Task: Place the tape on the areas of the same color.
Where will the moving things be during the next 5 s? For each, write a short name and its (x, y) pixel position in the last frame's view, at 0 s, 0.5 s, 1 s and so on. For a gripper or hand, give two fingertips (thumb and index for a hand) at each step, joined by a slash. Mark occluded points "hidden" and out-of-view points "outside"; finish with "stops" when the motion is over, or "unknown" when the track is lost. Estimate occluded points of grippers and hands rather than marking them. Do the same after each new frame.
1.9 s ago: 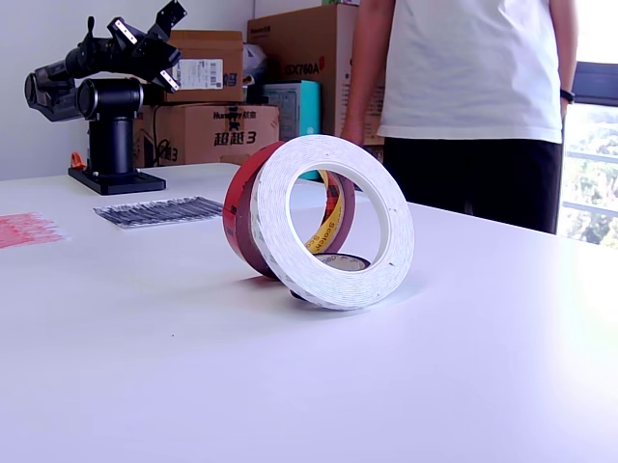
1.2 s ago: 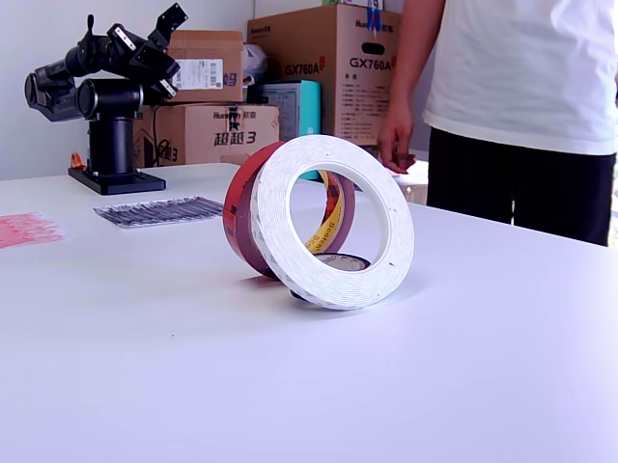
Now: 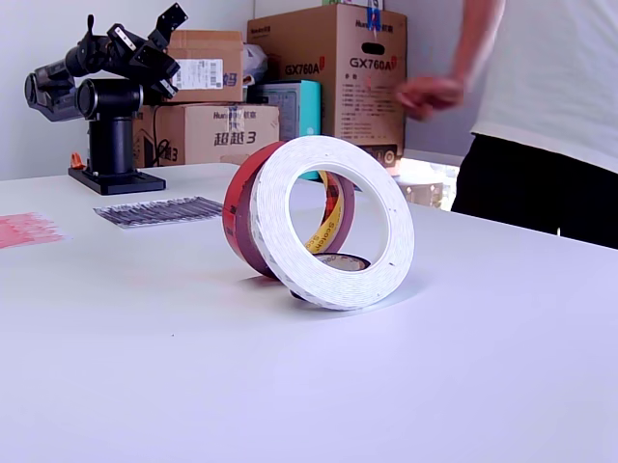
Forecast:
black robot gripper: (171, 95)/(174, 93) (171, 95)/(174, 93) (171, 80)/(175, 77) (172, 65)/(176, 62) (182, 14)/(185, 13) outside (204, 20)/(208, 19) (193, 42)/(197, 41) (192, 54)/(196, 52) (202, 48)/(206, 47) (212, 43)/(216, 41)
human hand on the left: (407, 98)/(398, 95) (327, 62)/(329, 67) (385, 108)/(385, 115) (443, 154)/(442, 164) (463, 167)/(458, 177) (461, 168)/(457, 177) (461, 168)/(456, 178) (461, 168)/(456, 178) (470, 164)/(464, 174) (485, 158)/(479, 168) (479, 160)/(473, 169)
human hand with wristband on the right: outside outside outside outside outside outside outside outside outside (421, 223)/(455, 251) (466, 152)/(457, 197)

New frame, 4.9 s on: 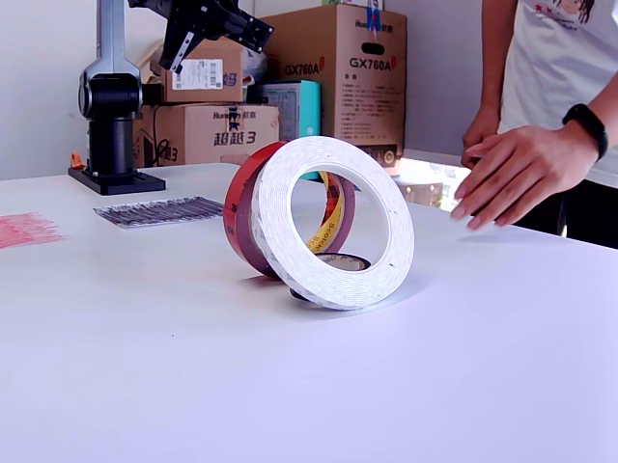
white tape roll: (332, 222) (332, 222) (332, 222) (327, 222) (323, 223) (323, 223) (323, 223) (323, 223) (325, 229) (336, 271) (339, 281)
black robot gripper: (211, 40)/(215, 38) (216, 56)/(220, 53) (263, 80)/(266, 76) (276, 109)/(280, 106) (276, 140)/(279, 137) (298, 136)/(302, 132) (296, 146)/(300, 142) (300, 164)/(304, 160) (300, 169)/(304, 165) (301, 177)/(305, 173) (301, 179)/(305, 175)
human hand on the left: (482, 159)/(475, 169) (467, 162)/(463, 172) (482, 147)/(476, 156) (491, 137)/(485, 146) (485, 141)/(479, 151) (474, 149)/(468, 159) (468, 151)/(463, 162) (466, 153)/(461, 163) (459, 153)/(454, 164) stops
human hand with wristband on the right: (466, 152)/(457, 197) outside (574, 100)/(610, 93) (497, 155)/(528, 161) (522, 191)/(532, 210) outside outside (600, 236)/(611, 241) (609, 242)/(616, 246) (610, 242)/(616, 246) (605, 239)/(615, 244)

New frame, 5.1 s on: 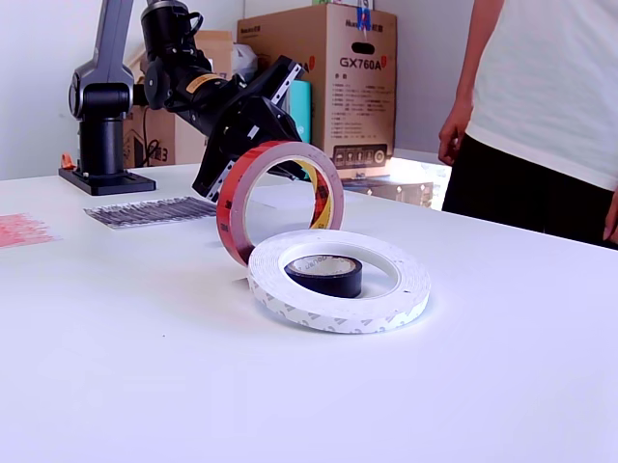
red tape roll: (280, 207) (271, 208) (274, 207) (277, 207) (282, 208) (290, 205) (291, 173) (275, 102) (259, 30) (207, 0) (100, 60)
black robot gripper: (301, 179)/(305, 176) (292, 192)/(323, 145) (296, 193)/(329, 146) (301, 195)/(335, 146) (310, 191)/(340, 155) (322, 183)/(345, 158) (331, 177)/(349, 154) outside outside outside (28, 68)/(50, 60)

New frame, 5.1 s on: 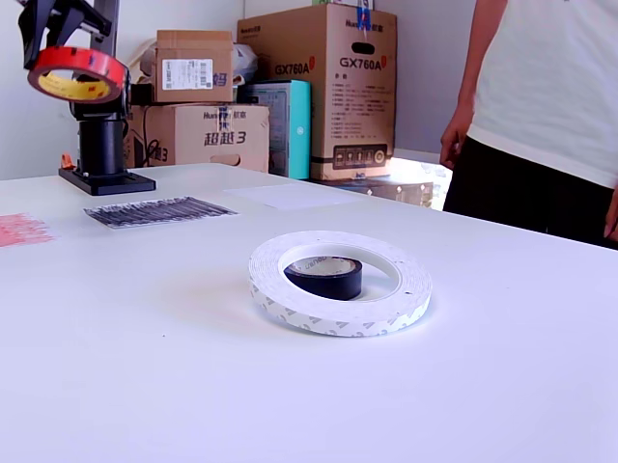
red tape roll: (77, 75) (2, 162) hidden (0, 187) (1, 204) (2, 212) (1, 210) (1, 221) stops
black robot gripper: (28, 68)/(50, 60) outside outside outside outside outside outside outside outside outside (108, 85)/(162, 85)

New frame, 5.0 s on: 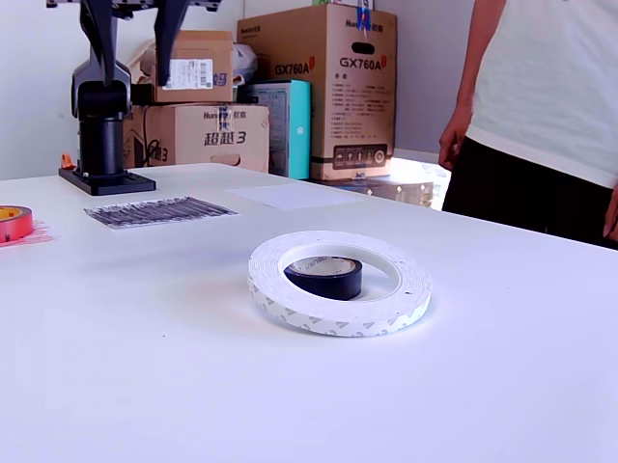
white tape roll: (340, 283) (340, 283) (340, 283) (340, 283) (340, 283) (342, 282) (349, 279) (351, 276) (320, 273) (328, 218) (358, 167)
black tape roll: (322, 281) (322, 281) (322, 281) (322, 281) (322, 281) (322, 280) (323, 279) (322, 278) (295, 278) (289, 278) (289, 278)
black robot gripper: (108, 85)/(162, 85) (170, 133)/(228, 128) (206, 183)/(266, 175) (211, 222)/(269, 215) (232, 236)/(289, 228) (254, 247)/(310, 238) (255, 266)/(311, 258) (261, 276)/(307, 269) (234, 272)/(276, 266) (242, 219)/(280, 211) (285, 164)/(316, 163)

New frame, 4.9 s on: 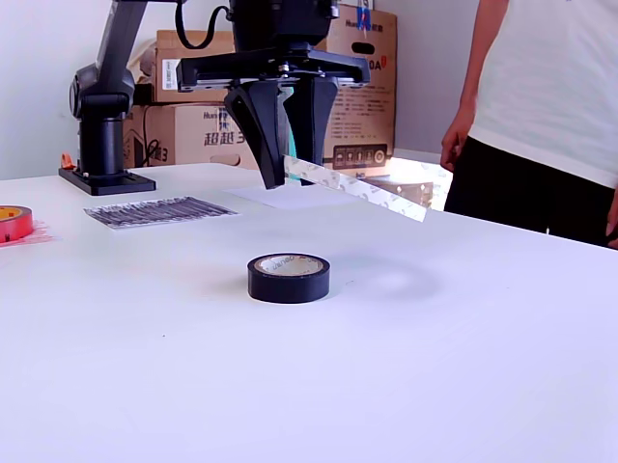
white tape roll: (354, 188) (372, 83) (331, 115) (290, 148) (295, 158) (302, 161) (302, 162) (301, 163) (299, 164) (300, 188) (300, 194)
black robot gripper: (274, 187)/(308, 184) (329, 71)/(349, 76) (307, 108)/(318, 110) (284, 145)/(288, 144) (296, 156)/(299, 153) (307, 155)/(308, 152) (306, 156)/(308, 153) (306, 157)/(307, 154) (303, 160)/(305, 157) (310, 159)/(314, 161) (310, 154)/(314, 154)

